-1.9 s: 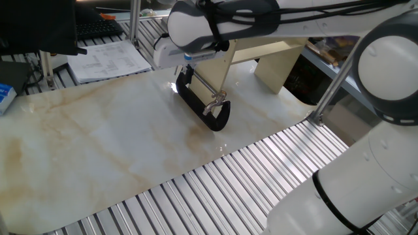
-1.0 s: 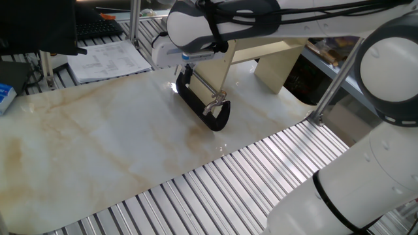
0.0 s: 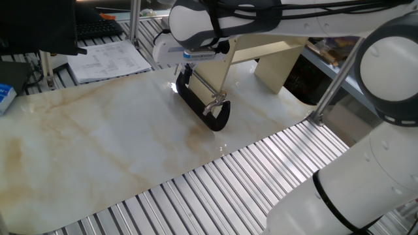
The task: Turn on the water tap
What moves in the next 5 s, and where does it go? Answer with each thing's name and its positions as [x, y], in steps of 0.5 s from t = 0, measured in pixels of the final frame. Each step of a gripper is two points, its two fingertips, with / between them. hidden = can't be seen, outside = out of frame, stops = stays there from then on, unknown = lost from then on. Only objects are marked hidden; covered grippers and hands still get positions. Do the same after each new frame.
gripper: [184, 83]/[184, 83] [184, 83]/[184, 83] [184, 84]/[184, 84] [184, 83]/[184, 83] [184, 84]/[184, 84] [181, 83]/[181, 83] [181, 74]/[181, 74] [183, 74]/[183, 74] [189, 81]/[189, 81] [196, 85]/[196, 85] [200, 84]/[200, 84]

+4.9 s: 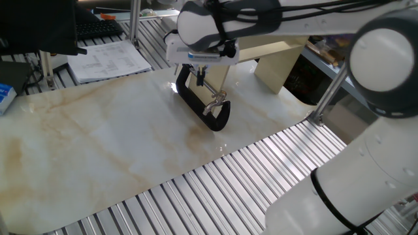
gripper: [200, 85]/[200, 85] [202, 84]/[202, 84] [202, 85]/[202, 85] [204, 89]/[204, 89] [204, 89]/[204, 89] [207, 94]/[207, 94] [208, 94]/[208, 94] [209, 97]/[209, 97] [212, 97]/[212, 97] [213, 101]/[213, 101] [216, 101]/[216, 101]

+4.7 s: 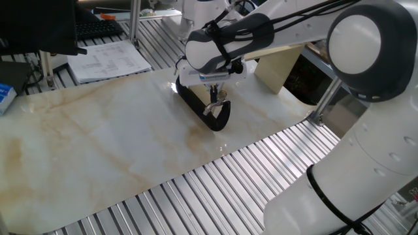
gripper: [213, 101]/[213, 101] [216, 101]/[216, 101] [217, 102]/[217, 102] [220, 103]/[220, 103] [221, 103]/[221, 103] [220, 104]/[220, 104] [220, 106]/[220, 106] [223, 106]/[223, 106] stops

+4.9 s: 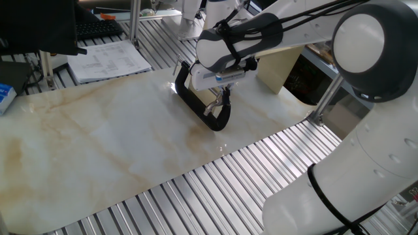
gripper: [225, 103]/[225, 103] [226, 103]/[226, 103] [227, 103]/[227, 103] [227, 103]/[227, 103] [228, 103]/[228, 103] [228, 104]/[228, 104] [229, 104]/[229, 104] [229, 104]/[229, 104] [224, 104]/[224, 104] [215, 103]/[215, 103] [212, 94]/[212, 94]

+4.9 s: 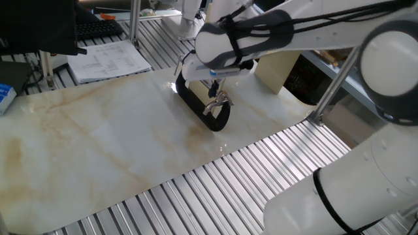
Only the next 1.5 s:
gripper: [211, 96]/[211, 96] [213, 90]/[213, 90] stops

